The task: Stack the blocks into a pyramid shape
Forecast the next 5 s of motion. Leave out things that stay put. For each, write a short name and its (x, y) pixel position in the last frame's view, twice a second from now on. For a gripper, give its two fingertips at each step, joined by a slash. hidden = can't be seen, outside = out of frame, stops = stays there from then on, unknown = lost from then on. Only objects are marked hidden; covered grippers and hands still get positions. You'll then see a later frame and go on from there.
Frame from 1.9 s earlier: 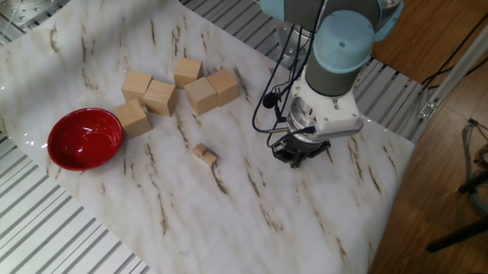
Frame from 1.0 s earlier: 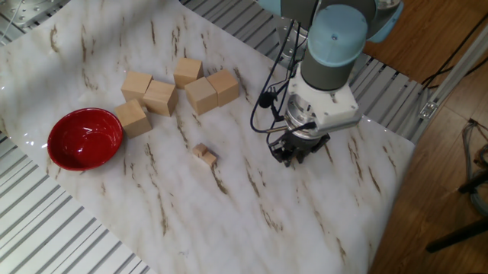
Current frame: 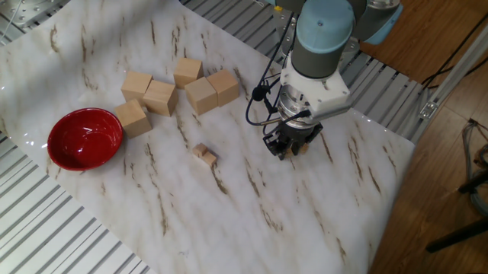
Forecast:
small wooden cube: (291, 153) (291, 153) (291, 153) (286, 153) (280, 152) (272, 153) (269, 156) (265, 165) (264, 167) (263, 169) (246, 164)
gripper: (296, 151)/(282, 156) (297, 153)/(284, 157) (294, 155)/(287, 157) (291, 155)/(288, 156) (280, 155)/(279, 155) (273, 154)/(272, 155) (269, 158)/(268, 158) (266, 168)/(266, 168) (268, 174)/(267, 174) (266, 174)/(266, 174) (246, 169)/(245, 169)

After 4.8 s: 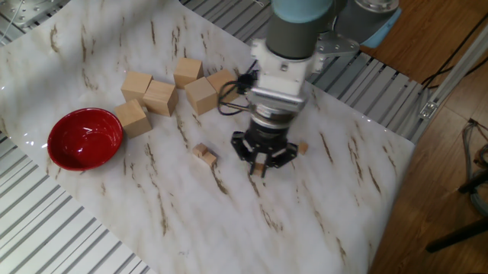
small wooden cube: (258, 169) (227, 158) (206, 150) (200, 148) (194, 147) (203, 150) (208, 151) (210, 152) stops
gripper: (259, 173)/(259, 173) (230, 163)/(229, 163) (205, 152)/(204, 152) (192, 143)/(191, 143) (195, 151)/(194, 151) (204, 154)/(203, 154) (207, 154)/(207, 154) (210, 155)/(210, 155) stops

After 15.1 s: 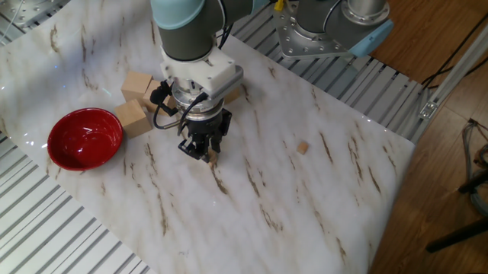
gripper: (219, 151)/(208, 161) (219, 150)/(207, 160) (218, 149)/(207, 159) (222, 152)/(211, 162) (226, 157)/(216, 166) (228, 158)/(217, 167) (227, 158)/(216, 166) stops

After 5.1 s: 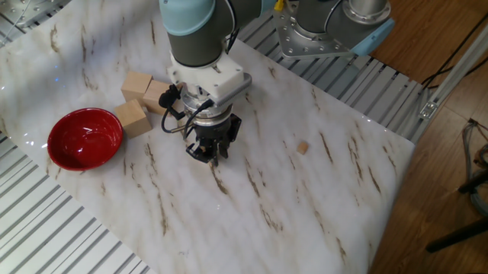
gripper: (226, 156)/(216, 164) (226, 159)/(221, 163) (223, 160)/(221, 161) (221, 160)/(219, 161) (220, 159)/(218, 160) (218, 158)/(217, 160) (220, 159)/(217, 160) (227, 158)/(225, 160) (234, 157)/(233, 157) (245, 159)/(244, 159) (264, 157)/(264, 157)

